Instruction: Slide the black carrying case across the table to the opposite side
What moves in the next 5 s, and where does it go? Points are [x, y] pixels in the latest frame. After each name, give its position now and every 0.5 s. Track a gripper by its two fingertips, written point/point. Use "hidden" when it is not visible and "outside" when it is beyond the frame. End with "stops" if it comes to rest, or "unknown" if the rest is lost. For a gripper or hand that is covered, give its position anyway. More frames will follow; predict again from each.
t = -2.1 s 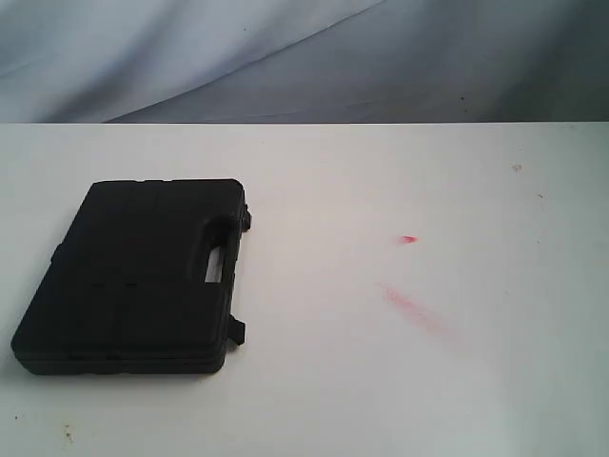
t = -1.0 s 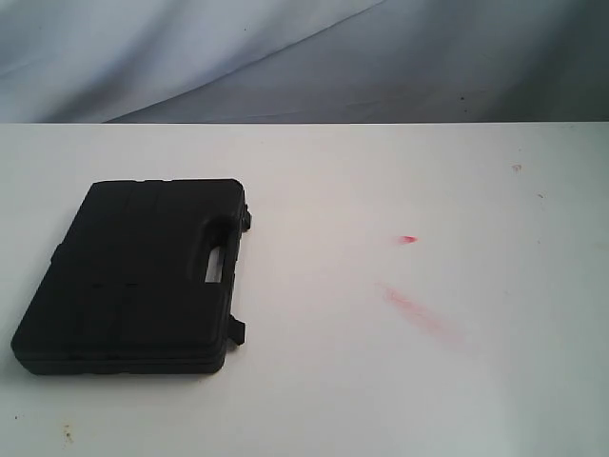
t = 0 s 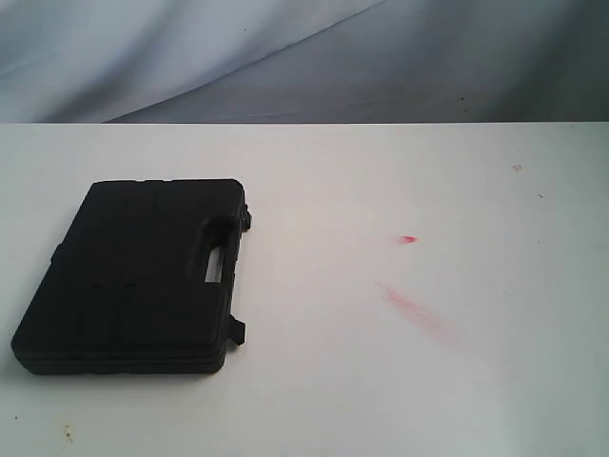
robot's left gripper: outside outside outside outside outside outside outside outside outside [93, 167]/[93, 167] [193, 223]/[193, 223]

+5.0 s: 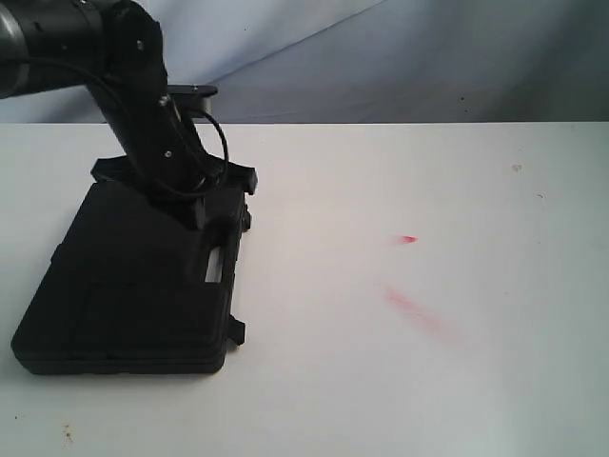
black carrying case: [135, 276] [135, 276] [135, 276] [135, 276] [134, 276] [133, 277] [132, 277] [134, 277] [146, 277] [175, 278] [215, 280]
robot's left gripper: [193, 223]/[193, 223] [205, 228]/[252, 226] [232, 253]/[262, 251] [233, 257]/[263, 255] [210, 257]/[240, 258] [217, 264]/[247, 263] [227, 264]/[239, 264] [229, 265]/[241, 264] [242, 266]/[255, 266] [266, 269]/[279, 268] [313, 271]/[326, 271]

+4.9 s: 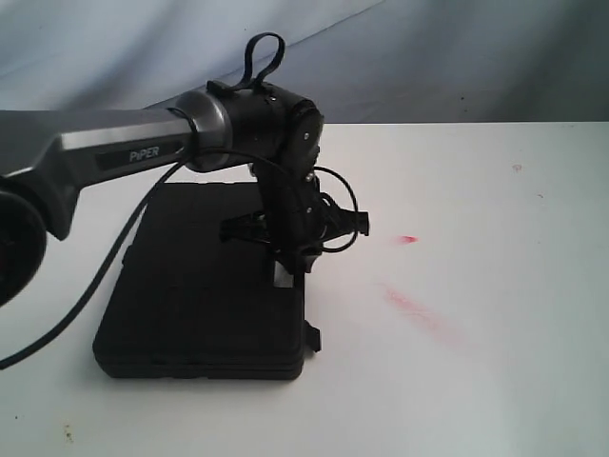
black carrying case: [209, 280] [239, 280] [254, 281] stops
robot's left gripper: [300, 272]/[312, 271] [327, 272]/[340, 271] [340, 272]/[353, 271] [339, 273]/[352, 271] [332, 277]/[364, 273] [326, 255]/[366, 251] [316, 198]/[319, 198] [332, 141]/[332, 141] [311, 58]/[311, 58] outside outside

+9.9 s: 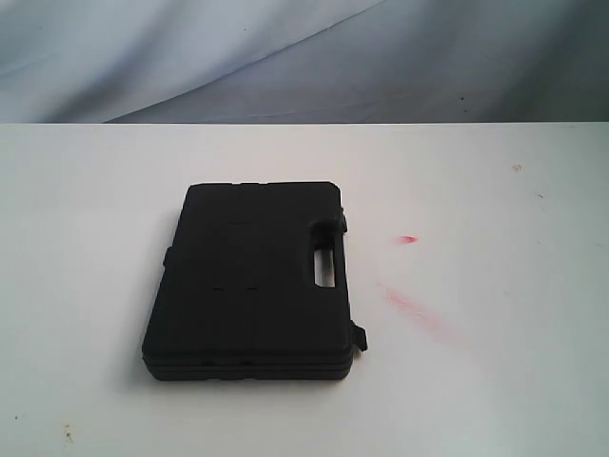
robot's right gripper: outside outside outside outside outside [583, 177]/[583, 177] [458, 238]/[458, 238] [361, 231]/[361, 231] [325, 242]/[344, 240] [312, 254]/[352, 250] [313, 256]/[351, 252]

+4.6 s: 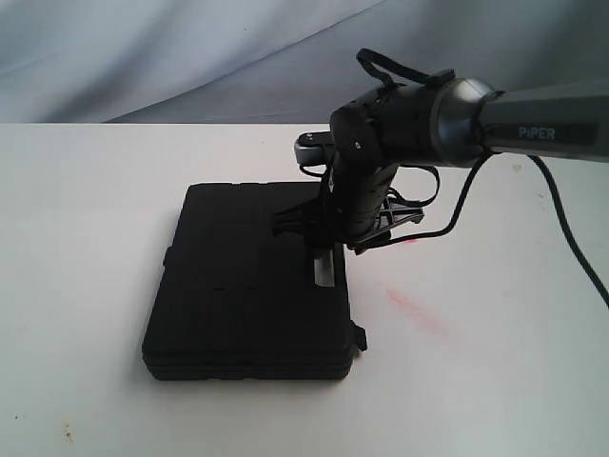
black carrying case: [254, 281] [254, 281] [254, 281] [266, 281] [312, 280] [371, 281] [414, 284] [425, 285] [441, 285] [451, 284] [457, 284]
robot's right gripper: [312, 254]/[352, 251] [314, 258]/[351, 255] [321, 262]/[357, 259] [329, 267]/[343, 267] [370, 267]/[384, 267] [438, 272]/[453, 273] [479, 274]/[494, 274] [492, 273]/[507, 273] [513, 273]/[528, 273] [520, 273]/[535, 274] [525, 273]/[540, 274]

